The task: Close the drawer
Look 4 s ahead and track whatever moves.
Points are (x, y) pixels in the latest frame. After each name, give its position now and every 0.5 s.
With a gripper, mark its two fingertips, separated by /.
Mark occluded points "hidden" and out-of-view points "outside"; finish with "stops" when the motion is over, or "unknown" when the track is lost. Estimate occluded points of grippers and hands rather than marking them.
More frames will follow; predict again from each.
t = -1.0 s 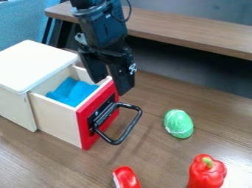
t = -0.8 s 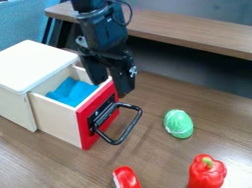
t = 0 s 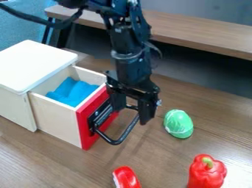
wooden drawer with red front and black handle: (78, 107) (78, 107) (71, 105) (57, 100) (48, 96) (40, 93) (38, 92) stops
black robot gripper: (119, 110)/(147, 122) (106, 113)/(133, 121) (96, 116)/(123, 124) (81, 112)/(108, 119) (69, 106)/(95, 113) (57, 98)/(83, 105) (62, 99)/(88, 107) (87, 102)/(113, 112) (111, 95)/(139, 107)

